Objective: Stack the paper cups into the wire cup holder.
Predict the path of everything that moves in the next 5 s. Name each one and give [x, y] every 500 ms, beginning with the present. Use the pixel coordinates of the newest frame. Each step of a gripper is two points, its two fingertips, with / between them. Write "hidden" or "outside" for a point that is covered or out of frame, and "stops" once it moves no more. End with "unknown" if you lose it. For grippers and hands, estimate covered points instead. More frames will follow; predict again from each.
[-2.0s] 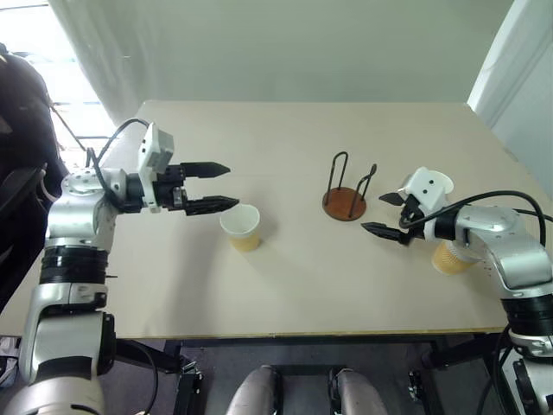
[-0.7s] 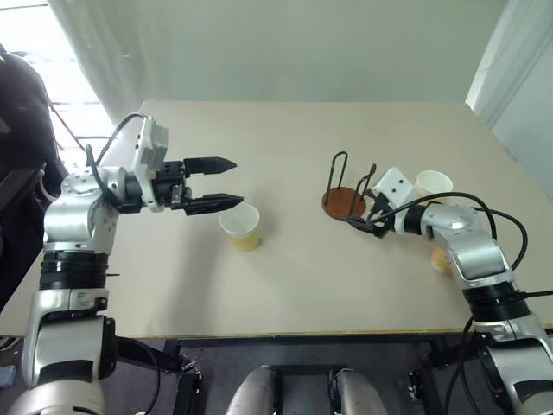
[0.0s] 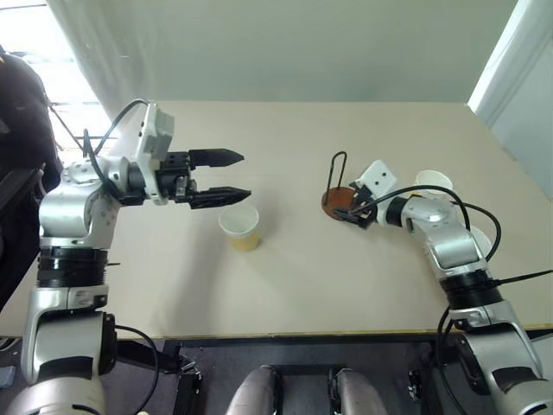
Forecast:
wire cup holder with wooden base: [347, 190] [347, 194] [337, 207] [322, 232] [315, 244] [316, 242] [318, 240] [319, 239] stops
left gripper: [245, 157]/[251, 193] [239, 163]/[246, 197] [237, 163]/[243, 196] [237, 164]/[242, 197] [237, 164]/[243, 197] [239, 164]/[245, 196] [238, 165]/[244, 197] [238, 165]/[243, 198] [237, 166]/[242, 199] [234, 171]/[239, 204] [233, 178]/[237, 212]
right gripper: [349, 184]/[334, 210] [343, 202]/[338, 207] [337, 217]/[333, 220] [327, 243]/[326, 248] [319, 254]/[320, 260] [321, 252]/[323, 258] [327, 249]/[331, 256] [334, 243]/[339, 253] [340, 238]/[347, 249] [359, 221]/[363, 235] [375, 195]/[378, 211]

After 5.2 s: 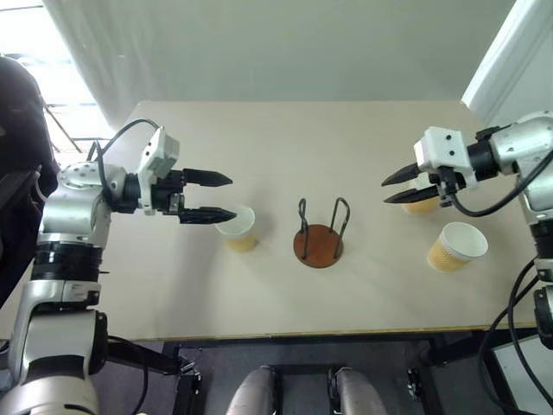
yellow and white paper cup: [239, 227] [239, 227] [239, 227] [239, 227] [239, 227] [240, 213] [246, 196] [274, 172] [305, 163] [316, 174] [328, 181]
left gripper: [232, 182]/[237, 215] [245, 177]/[242, 216] [248, 182]/[236, 223] [234, 209]/[214, 246] [240, 217]/[221, 249] [237, 212]/[227, 231] [239, 202]/[237, 211] [262, 175]/[263, 186] [291, 164]/[292, 177] [301, 175]/[301, 187] [312, 182]/[312, 194]
right gripper: [381, 184]/[384, 201] [391, 184]/[394, 201] [399, 182]/[402, 199] [405, 182]/[409, 198] [404, 182]/[408, 198] [409, 183]/[412, 199] [411, 184]/[414, 200] [409, 182]/[411, 199] [416, 185]/[419, 202] [424, 189]/[426, 206] [424, 189]/[427, 206]

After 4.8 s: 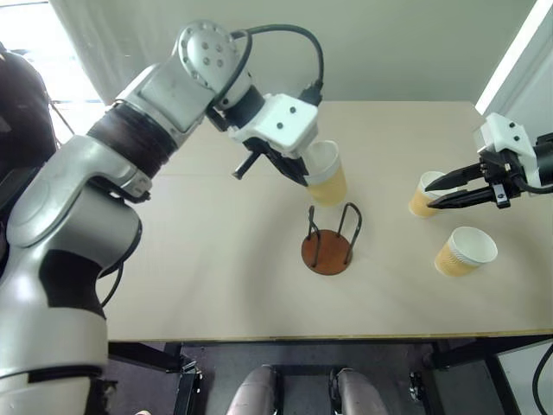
yellow and white paper cup: [324, 173] [333, 194] [334, 212] [334, 237] [332, 237] stops
yellow and white paper cup: [431, 194] [431, 194] [431, 194] [431, 194] [431, 194] [427, 192] [427, 192] [426, 190] [423, 187] [421, 185] [392, 168]
left gripper: [308, 175]/[308, 186] [318, 194]/[316, 205] [331, 187]/[317, 209] [351, 169]/[318, 210] [295, 111]/[294, 150] [296, 146]/[290, 178] [286, 166]/[281, 200] [274, 171]/[271, 208] [270, 177]/[267, 214] [267, 183]/[263, 220] [269, 190]/[265, 225]
right gripper: [424, 189]/[427, 206] [424, 189]/[427, 206] [424, 190]/[426, 206] [423, 190]/[425, 207] [418, 188]/[419, 203] [430, 186]/[429, 201] [431, 182]/[430, 203] [431, 184]/[431, 202] [431, 186]/[432, 200] [431, 187]/[433, 197] [410, 174]/[408, 185]

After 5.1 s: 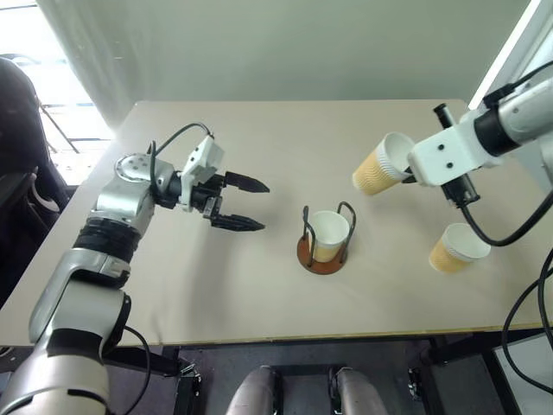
yellow and white paper cup: [385, 164] [366, 177] [356, 188] [347, 200] [341, 213] [331, 224] [331, 235] stops
left gripper: [270, 191]/[265, 227] [267, 185]/[261, 222] [264, 174]/[257, 213] [262, 165]/[254, 205] stops
right gripper: [404, 171]/[402, 182] [386, 183]/[384, 194] [377, 193]/[375, 204] [368, 204]/[366, 215] [361, 215]/[363, 228] [347, 212]/[364, 238] [355, 203]/[382, 250] [429, 220]/[450, 266] [455, 235]/[470, 271] [464, 248]/[471, 268] [466, 246]/[467, 256]

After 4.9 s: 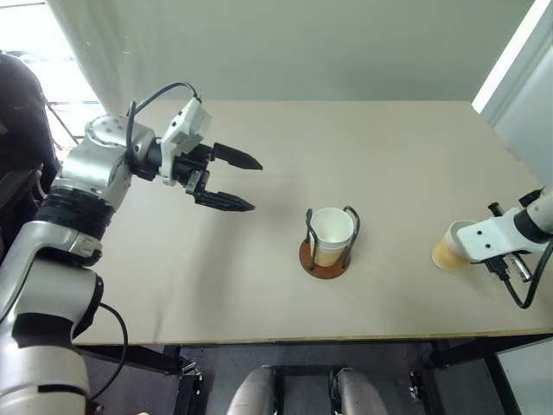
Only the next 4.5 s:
yellow and white paper cup: [460, 246] [447, 215] [391, 170] [370, 179] [350, 187] [347, 203] [341, 212] [330, 229] stops
left gripper: [263, 169]/[256, 207] [263, 172]/[256, 211] [267, 180]/[260, 217] [269, 178]/[262, 215] [272, 177]/[265, 214] [272, 174]/[266, 211] [271, 172]/[265, 210] [270, 174]/[264, 209] [262, 150]/[265, 183] [247, 125]/[267, 149]
right gripper: [468, 252]/[470, 263] [455, 220]/[456, 231] [406, 182]/[403, 192] [386, 189]/[383, 200] [366, 197]/[363, 208] [363, 213]/[360, 224] [355, 213]/[357, 229] [339, 190]/[361, 234] [404, 146]/[387, 177] [423, 148]/[395, 167]

